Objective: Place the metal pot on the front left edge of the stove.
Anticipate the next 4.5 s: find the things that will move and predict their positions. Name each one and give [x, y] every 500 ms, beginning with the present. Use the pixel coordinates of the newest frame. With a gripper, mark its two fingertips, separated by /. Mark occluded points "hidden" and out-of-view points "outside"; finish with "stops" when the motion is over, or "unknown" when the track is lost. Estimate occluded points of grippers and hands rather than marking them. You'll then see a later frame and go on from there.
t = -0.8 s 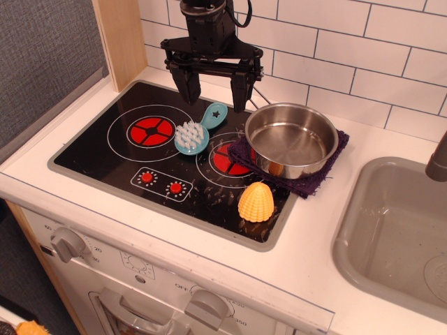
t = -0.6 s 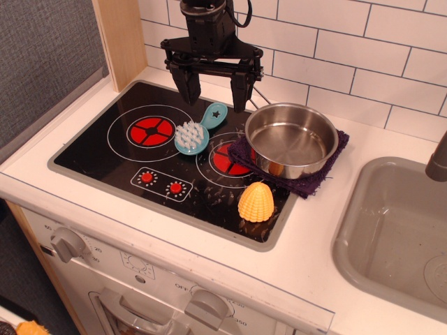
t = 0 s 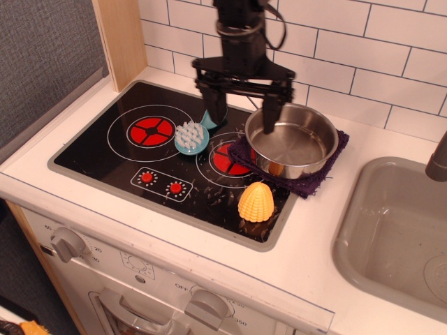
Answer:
metal pot: [291, 140] [281, 134] [295, 144] [300, 133] [203, 104] [97, 86] [92, 121] [97, 143] stops
black robot gripper: [219, 124]/[268, 133] [233, 133]/[281, 143] [245, 144]/[271, 149] [248, 130]/[260, 133] [155, 107]/[167, 106] [53, 96]/[64, 92] [48, 133]/[59, 129] [53, 160]/[65, 156] [45, 140]/[82, 140] [47, 124]/[96, 130]

